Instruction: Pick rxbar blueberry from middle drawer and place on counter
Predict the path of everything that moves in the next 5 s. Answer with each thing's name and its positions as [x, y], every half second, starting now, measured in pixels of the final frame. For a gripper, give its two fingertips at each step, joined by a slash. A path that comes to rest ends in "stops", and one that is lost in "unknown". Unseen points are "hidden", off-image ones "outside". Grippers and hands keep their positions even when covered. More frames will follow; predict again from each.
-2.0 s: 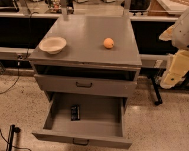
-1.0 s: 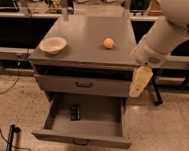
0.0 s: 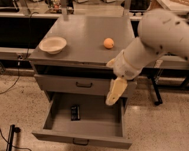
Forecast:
robot gripper: [107, 65]/[108, 104] [97, 80]/[99, 121] [93, 83]/[96, 122] [95, 85]/[97, 123] [97, 88]/[99, 124] [96, 87]/[96, 122] [92, 86]/[89, 119] [88, 90]/[86, 117] [83, 100]/[82, 114] [83, 104]/[82, 112] [81, 99]/[79, 121]

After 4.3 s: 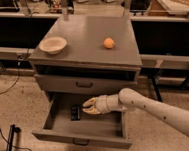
robot gripper: [83, 105]/[83, 110] [82, 100]/[80, 118] [82, 99]/[79, 124] [82, 100]/[79, 128] [82, 100]/[78, 129] [81, 100]/[75, 127] [80, 100]/[73, 125] [80, 100]/[73, 125] [81, 101]/[72, 124] [78, 104]/[72, 120] [77, 106]/[73, 117]

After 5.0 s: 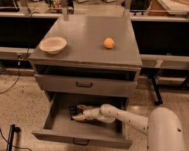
dark blue rxbar blueberry: [74, 113] [73, 113] [71, 113] [69, 114] [72, 118] [77, 118] [85, 110] [88, 96] [88, 87] [88, 81] [88, 67]
robot gripper: [77, 106]/[73, 117] [75, 106]/[72, 117] [73, 105]/[70, 118] [71, 106]/[69, 120] [74, 109]/[72, 124] [79, 111]/[78, 124] [87, 108]/[87, 115] [90, 96]/[90, 99] [90, 87]/[91, 90] [90, 80]/[90, 84] [90, 65]/[90, 69]

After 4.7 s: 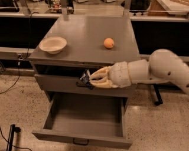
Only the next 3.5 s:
dark blue rxbar blueberry: [88, 79] [88, 61] [88, 43] [88, 30] [88, 35] [88, 41] [87, 41] [87, 50]
robot gripper: [89, 78]/[90, 81] [90, 59]/[90, 62] [90, 40]/[91, 43] [90, 26]/[90, 29] [89, 32]/[89, 35] [88, 38]/[88, 41] [87, 38]/[87, 41] [89, 34]/[84, 45]

